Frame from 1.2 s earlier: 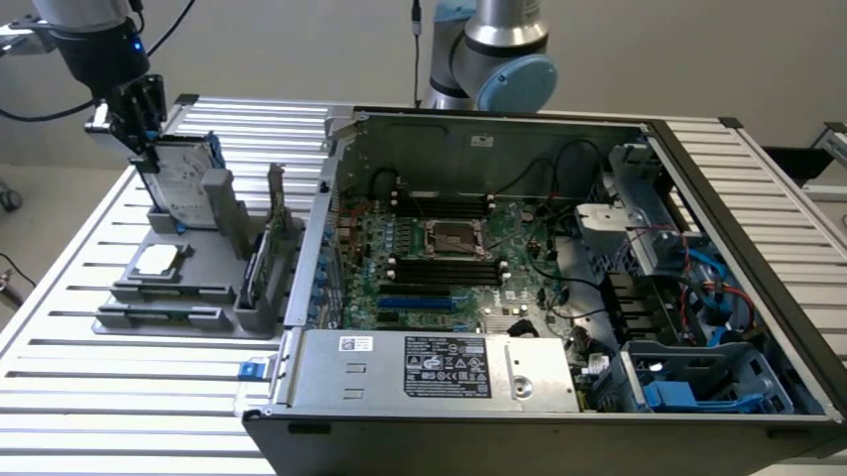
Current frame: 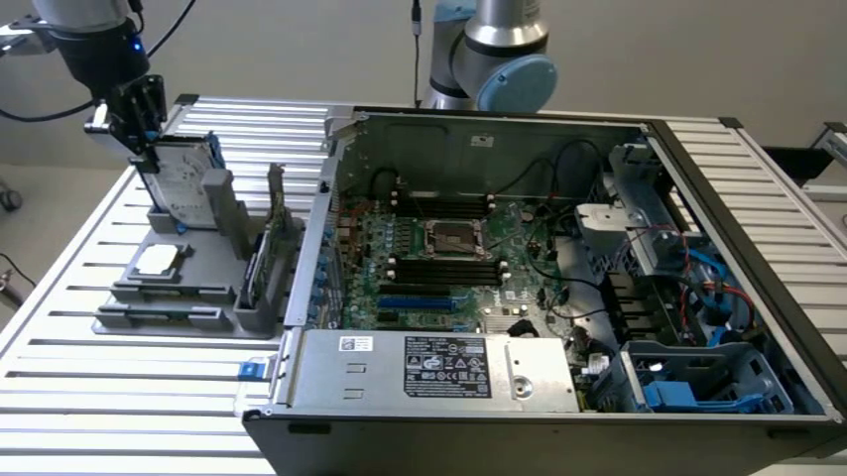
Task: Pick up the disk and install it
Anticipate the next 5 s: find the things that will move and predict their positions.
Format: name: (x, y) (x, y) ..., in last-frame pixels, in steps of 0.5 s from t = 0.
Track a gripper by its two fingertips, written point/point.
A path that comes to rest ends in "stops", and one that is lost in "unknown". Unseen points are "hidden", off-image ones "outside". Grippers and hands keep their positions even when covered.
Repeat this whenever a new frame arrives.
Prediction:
hard disk in blue caddy: (187, 182) (187, 182) (187, 182) (187, 182) (185, 179) (183, 173) (177, 161) (172, 150) (168, 138) (167, 123) (171, 110)
gripper: (163, 165)/(156, 176) (162, 165)/(155, 176) (162, 165)/(155, 176) (162, 165)/(155, 176) (161, 162)/(154, 173) (158, 156)/(151, 167) (152, 144)/(144, 155) (146, 132)/(138, 143) (141, 121)/(133, 131) (138, 106)/(130, 117) (141, 91)/(132, 102)

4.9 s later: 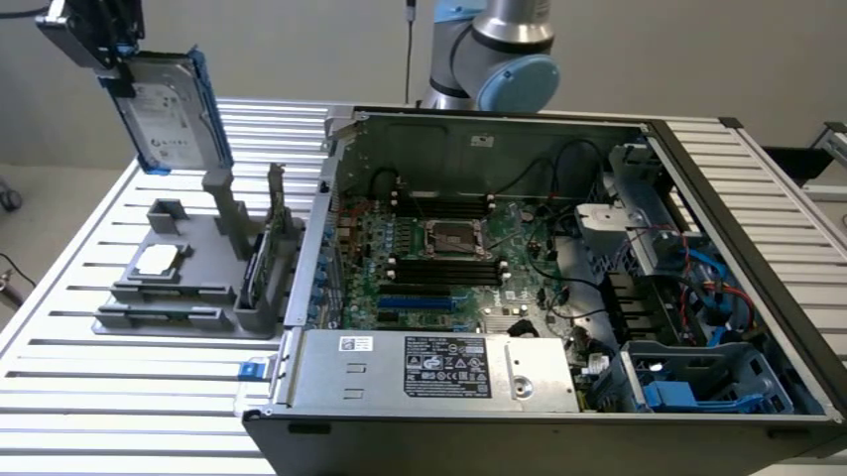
hard disk in blue caddy: (169, 112) (177, 98) (190, 86) (205, 74) (223, 67) (241, 61) (259, 57) (277, 52) (297, 49) (312, 50) (322, 54)
gripper: (140, 94)/(131, 105) (146, 80)/(137, 90) (156, 66)/(148, 76) (172, 55)/(164, 65) (190, 48)/(182, 58) (208, 40)/(201, 50) (227, 34)/(221, 44) (248, 30)/(242, 40) (267, 27)/(261, 37) (283, 27)/(278, 37) (291, 31)/(287, 42)

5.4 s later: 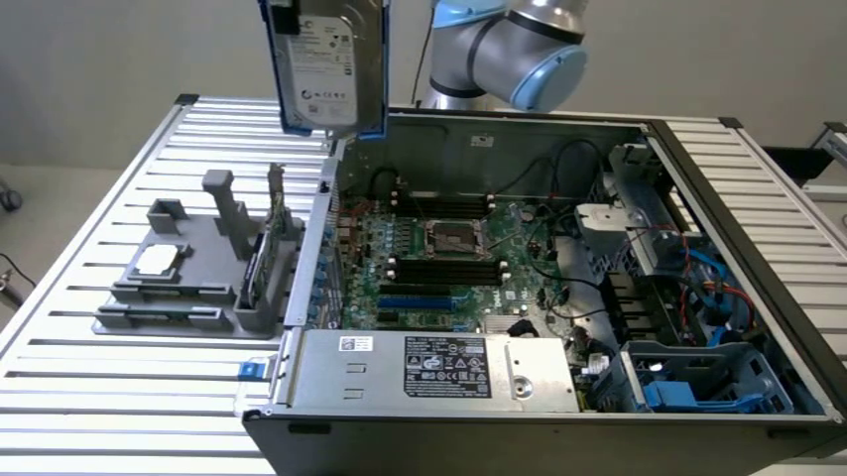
hard disk in blue caddy: (328, 58) (344, 62) (360, 66) (375, 69) (392, 73) (409, 77) (427, 81) (446, 84) (466, 89) (486, 95) (506, 102)
gripper: (298, 35)/(294, 46) (312, 38)/(308, 50) (327, 42)/(324, 54) (342, 46)/(339, 58) (358, 50)/(356, 63) (375, 55)/(374, 67) (393, 59)/(392, 72) (411, 64)/(411, 77) (429, 69)/(429, 82) (446, 75)/(447, 90) (464, 82)/(467, 97)

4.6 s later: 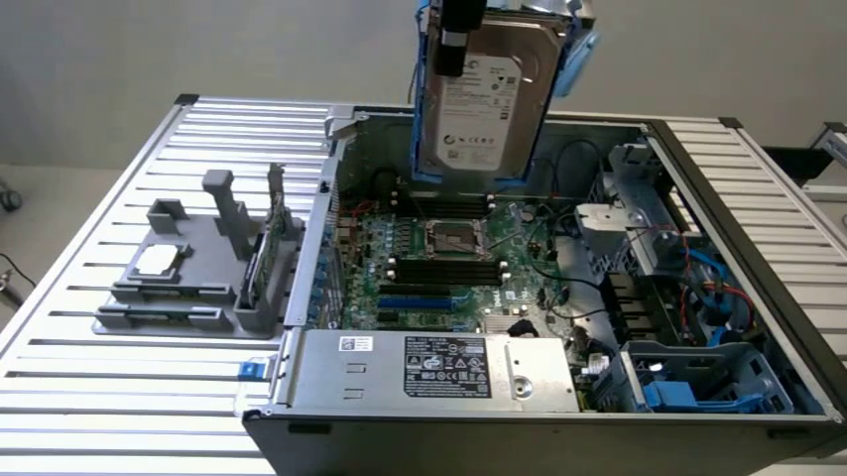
hard disk in blue caddy: (490, 97) (510, 103) (531, 110) (551, 116) (573, 124) (594, 131) (610, 137) (622, 146) (630, 155) (641, 166) (653, 177)
gripper: (450, 76)/(451, 91) (468, 83)/(471, 98) (488, 90)/(492, 106) (509, 97)/(514, 113) (531, 104)/(536, 121) (552, 112)/(559, 129) (570, 120)/(578, 138) (576, 127)/(584, 147) (582, 136)/(590, 157) (590, 147)/(599, 168) (599, 158)/(609, 181)

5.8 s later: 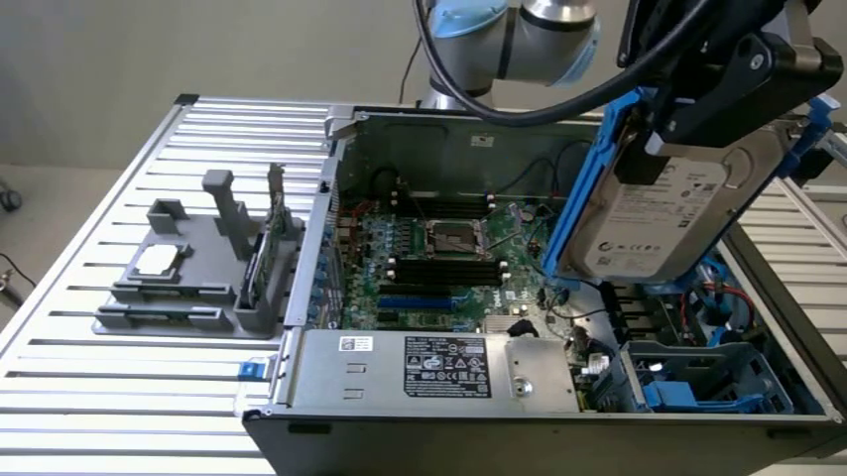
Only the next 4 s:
hard disk in blue caddy: (672, 194) (688, 205) (706, 218) (724, 231) (744, 240) (759, 248) (766, 257) (773, 266) (781, 275)
gripper: (617, 176)/(628, 201) (631, 187)/(644, 212) (647, 197)/(660, 224) (663, 207)/(678, 235) (683, 216)/(699, 244) (713, 221)/(731, 250) (738, 228)/(757, 257) (734, 239)/(753, 269) (728, 249)/(746, 278)

